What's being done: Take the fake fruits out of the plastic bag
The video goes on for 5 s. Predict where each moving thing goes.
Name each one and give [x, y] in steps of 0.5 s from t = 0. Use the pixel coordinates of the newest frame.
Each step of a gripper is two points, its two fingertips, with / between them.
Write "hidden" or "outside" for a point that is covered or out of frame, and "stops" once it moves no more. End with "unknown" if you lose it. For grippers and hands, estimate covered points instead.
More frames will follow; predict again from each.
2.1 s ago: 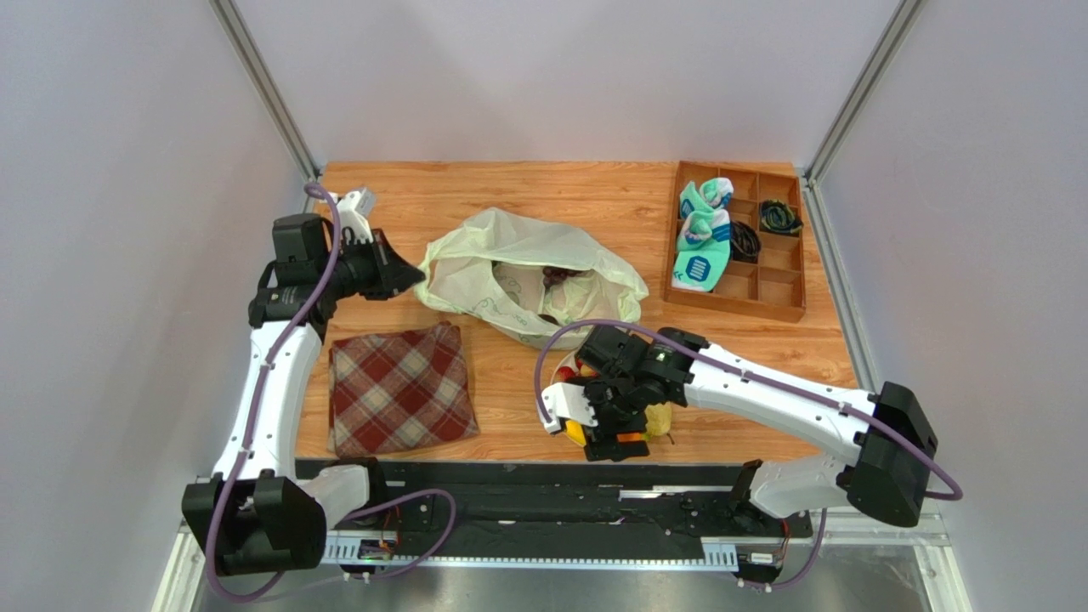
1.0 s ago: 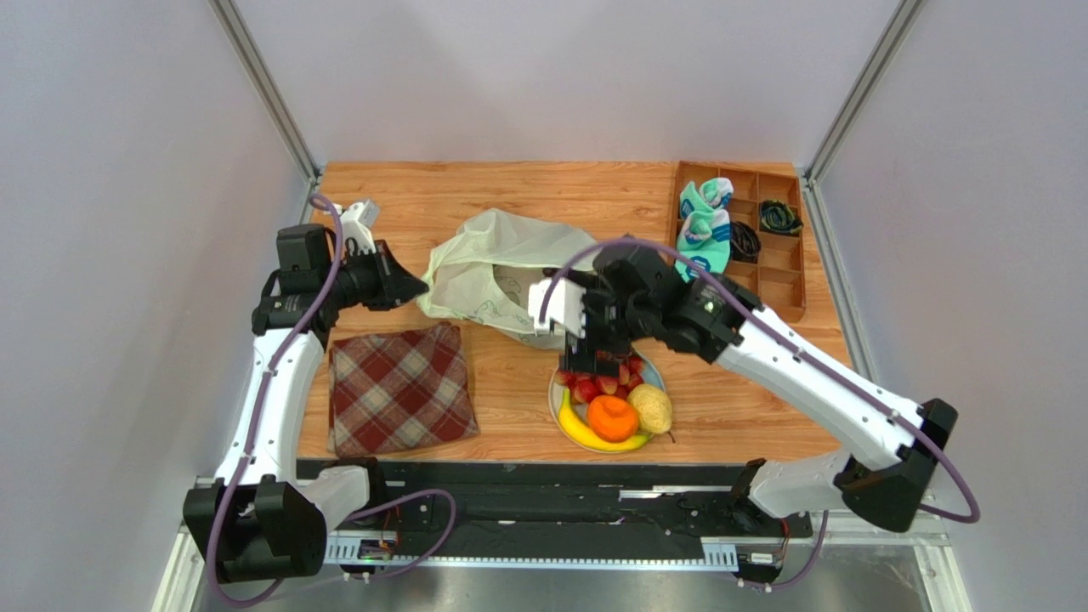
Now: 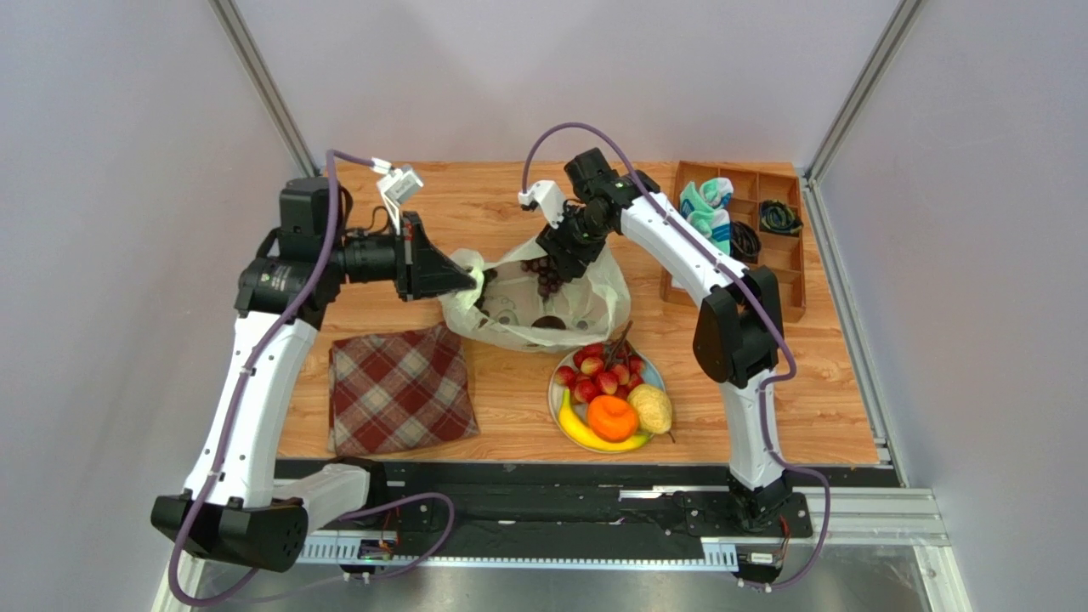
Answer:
pale green plastic bag: [539, 297] [537, 313] [532, 316] [522, 316] [529, 313] [534, 310] [533, 309] [532, 308] [534, 308] [528, 313] [501, 321]
dark round plum: [549, 328] hidden hidden hidden [562, 327] [603, 349] [631, 382] [627, 387] stops
red grape bunch: [544, 274] hidden hidden hidden [542, 301] [539, 298] [535, 294] [534, 293] [533, 295] [530, 296] hidden
robot's left gripper: [475, 281]/[475, 281] [466, 343]/[466, 343] [461, 356]/[461, 356] [461, 358]/[461, 358] [463, 346]/[463, 346] [464, 330]/[464, 330] [456, 315]/[456, 315] [454, 315]/[454, 315] [455, 325]/[455, 325] [447, 332]/[447, 332] [401, 353]/[401, 353]
robot's right gripper: [565, 276]/[576, 258] [546, 329]/[564, 307] [556, 363]/[572, 335] [545, 353]/[563, 325] [543, 331]/[555, 305] [604, 370]/[613, 340] [638, 401]/[644, 372] [624, 408]/[630, 372] [599, 355]/[611, 304] [527, 355]/[537, 327] [493, 356]/[510, 318]

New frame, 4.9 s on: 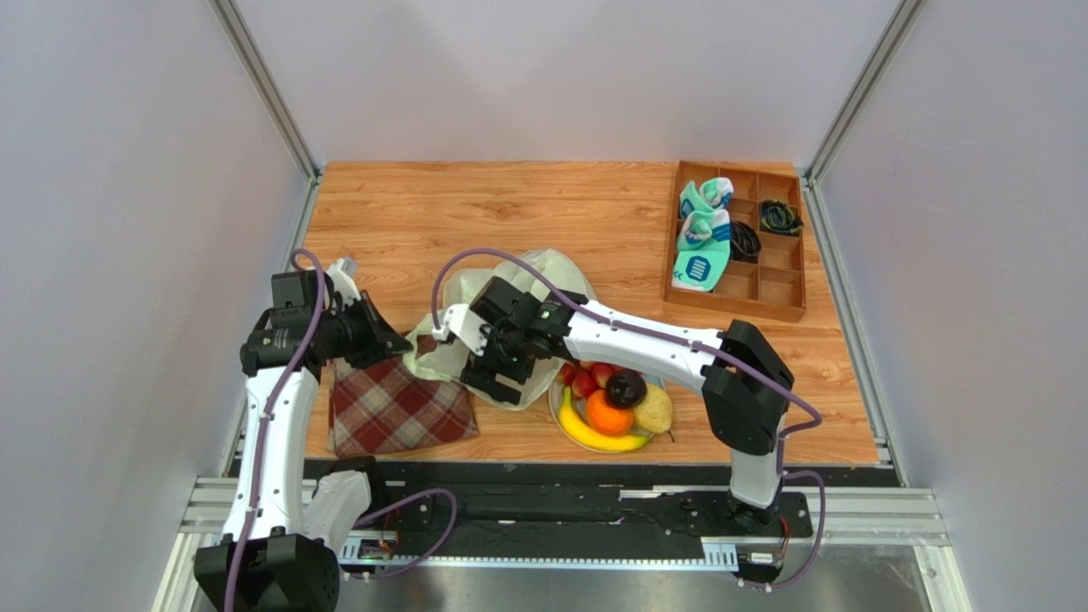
pale green plastic bag: [507, 325] [497, 318] [495, 319] [486, 324] [484, 330] [487, 335] [491, 336] [490, 341] [492, 333] [498, 314] [498, 325]
red grape bunch: hidden hidden [525, 309] hidden hidden hidden hidden hidden hidden [505, 298] [505, 301]
robot's left gripper: [410, 346]/[410, 346] [387, 356]/[387, 356] [387, 356]/[387, 356] [377, 338]/[377, 338] [393, 367]/[393, 367] [399, 363]/[399, 363] [409, 349]/[409, 349] [415, 355]/[415, 355] [415, 353]/[415, 353] [409, 343]/[409, 343] [424, 368]/[424, 368]
robot's right gripper: [499, 397]/[511, 357] [491, 337]/[514, 304] [487, 327]/[505, 304] [464, 368]/[482, 343] [460, 357]/[482, 329] [476, 341]/[500, 316] [479, 323]/[501, 308] [464, 344]/[487, 329] [494, 313]/[519, 300] [517, 300]/[545, 287] [538, 309]/[538, 309]

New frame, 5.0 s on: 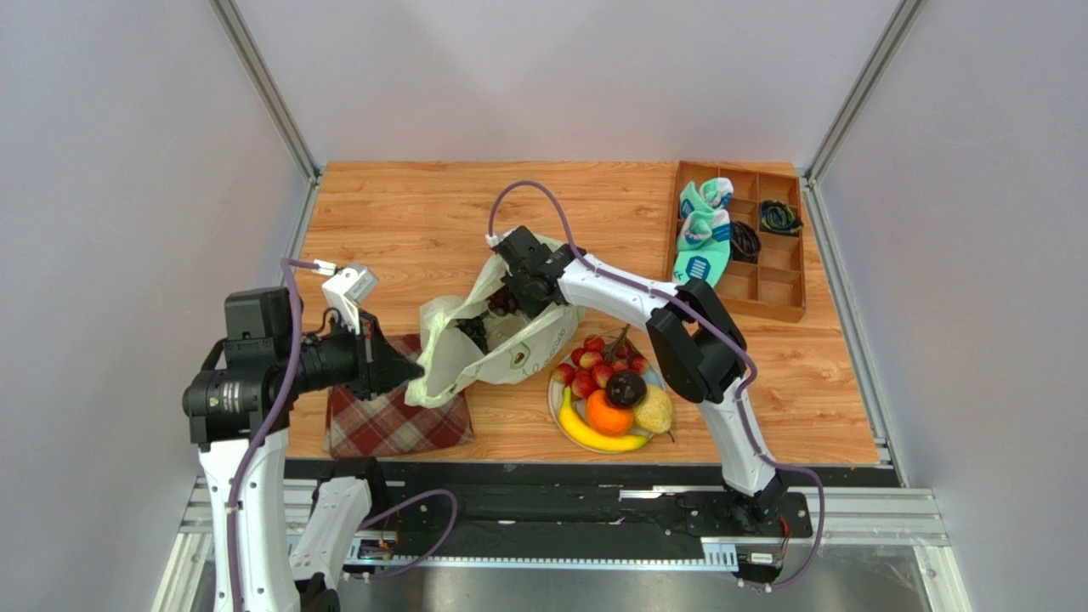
pale green plastic bag: [498, 325] [499, 330] [512, 312] [512, 291] [508, 280] stops
dark round plum: [626, 389] [626, 389] [626, 389] [626, 389] [626, 389] [626, 389] [626, 389] [626, 389] [626, 389] [570, 394] [507, 407]
red grape bunch: [505, 301] [512, 294] [489, 285] [506, 257] [571, 310] [584, 350] stops
small black grape bunch: [474, 332] [481, 336] [482, 325] [484, 293] stops
robot's left gripper: [424, 368]/[424, 368] [428, 376]/[428, 376] [437, 341]/[437, 341] [426, 275]/[426, 275] [423, 261]/[423, 261] [421, 260]/[421, 260] [419, 266]/[419, 266] [421, 269]/[421, 269] stops
robot's right gripper: [538, 309]/[538, 309] [520, 288]/[521, 287] [502, 294]/[502, 294] [522, 238]/[522, 238] [582, 300]/[582, 299] [582, 333]/[583, 332] [600, 336]/[600, 336] [619, 356]/[619, 355] [638, 357]/[638, 357] [637, 386]/[650, 353] [637, 360]/[651, 322]

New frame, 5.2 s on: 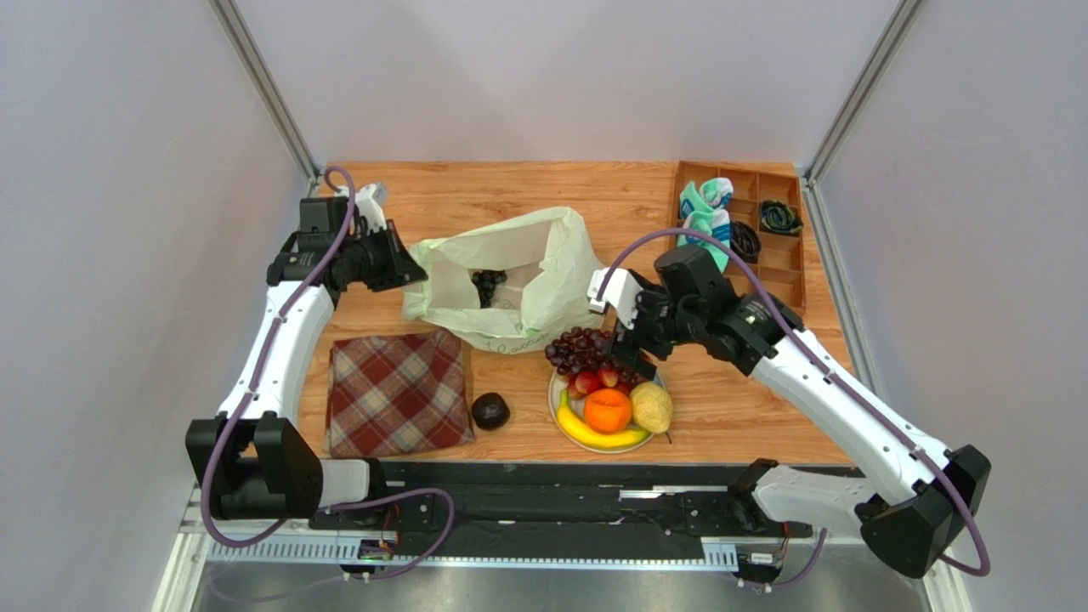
dark round plum: [490, 411] [490, 415] [486, 418] [500, 407] [559, 383] [613, 392] [633, 381] stops
robot's right gripper: [616, 363]/[629, 318] [517, 405]/[516, 353] [497, 437]/[491, 389] [491, 435]/[486, 405] [566, 391]/[563, 355] [606, 410]/[604, 363] [564, 351]/[571, 297] [515, 306]/[533, 265] [583, 331]/[598, 292] [597, 349]/[610, 314] [602, 334]/[602, 333]

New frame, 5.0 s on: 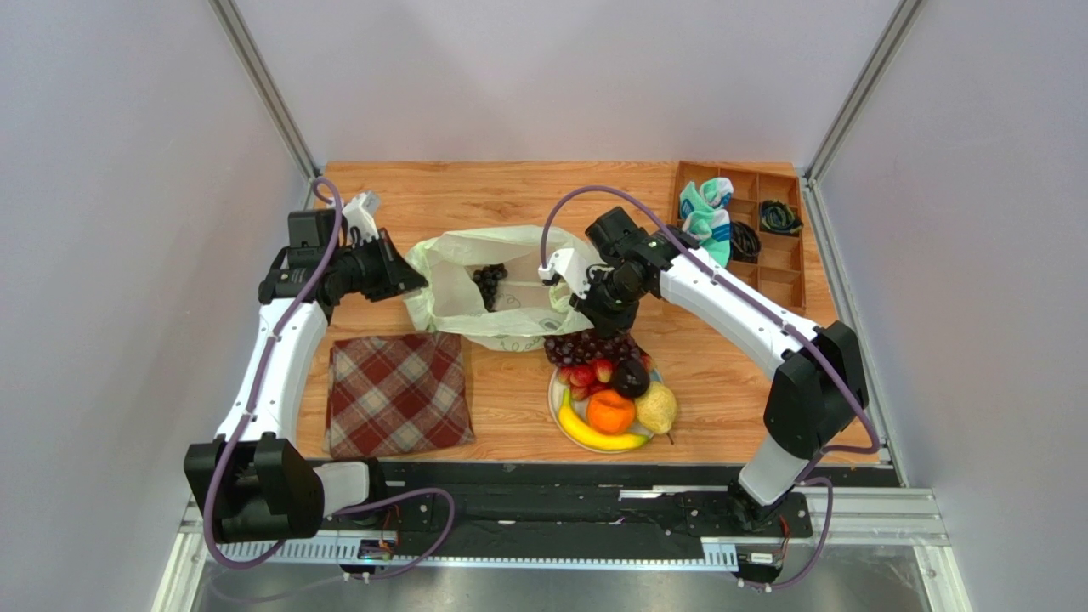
pale green plastic bag: [505, 289] [510, 292] [515, 296] [517, 285] [516, 273] [499, 250] [493, 257] [498, 279] [466, 279] [468, 290] [476, 324]
red grape bunch: [588, 348] [593, 357] [590, 364] [581, 365] stops
small black grape bunch: [490, 284] [498, 289] [503, 289] [503, 287] [505, 282] [493, 265] [490, 262] hidden hidden [422, 289] hidden
robot's left gripper: [425, 281]/[425, 281] [426, 278]/[426, 278] [427, 276]/[427, 276] [432, 239]/[432, 239] [441, 223]/[441, 223] [423, 165]/[423, 165] [406, 223]/[406, 223] [410, 289]/[410, 289] [410, 322]/[410, 322] [381, 262]/[381, 262] [374, 320]/[374, 320]
robot's right gripper: [602, 334]/[603, 333] [613, 341]/[613, 340] [618, 359]/[618, 357] [616, 370]/[618, 358] [610, 360]/[615, 337] [581, 372]/[581, 338] [514, 300]/[518, 262] [468, 328]/[484, 309] [436, 316]/[458, 299] [444, 325]/[445, 324] [462, 403]/[462, 392]

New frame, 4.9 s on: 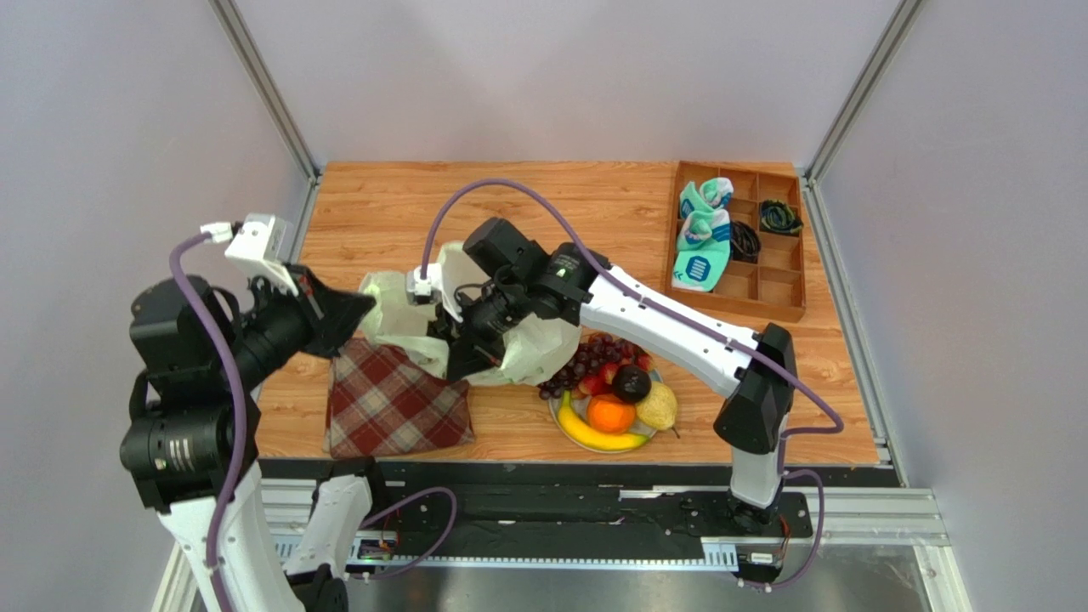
pale green plastic bag: [476, 320] [480, 332] [489, 305] [459, 251] [439, 347] [436, 383] [442, 386] [438, 385] [432, 376] [427, 354] [401, 286]
small black grape bunch: hidden hidden hidden [444, 250] hidden hidden hidden hidden [474, 316] [481, 275] [527, 218]
robot's left gripper: [373, 293]/[373, 293] [357, 343]/[357, 343] [379, 243]/[379, 243] [373, 118]/[373, 118] [384, 297]/[384, 297] [396, 374]/[396, 374] [392, 371]/[392, 371] [386, 363]/[386, 363] [380, 333]/[380, 333] [378, 284]/[378, 284] [379, 154]/[379, 154]
robot's right gripper: [450, 376]/[450, 375] [450, 392]/[448, 361] [436, 317]/[440, 285] [449, 202]/[460, 186] [404, 277]/[414, 269] [449, 401]/[470, 382] [446, 480]/[460, 444] [450, 443]/[454, 437] [459, 316]/[460, 315] [474, 241]/[475, 240] [524, 164]/[524, 164]

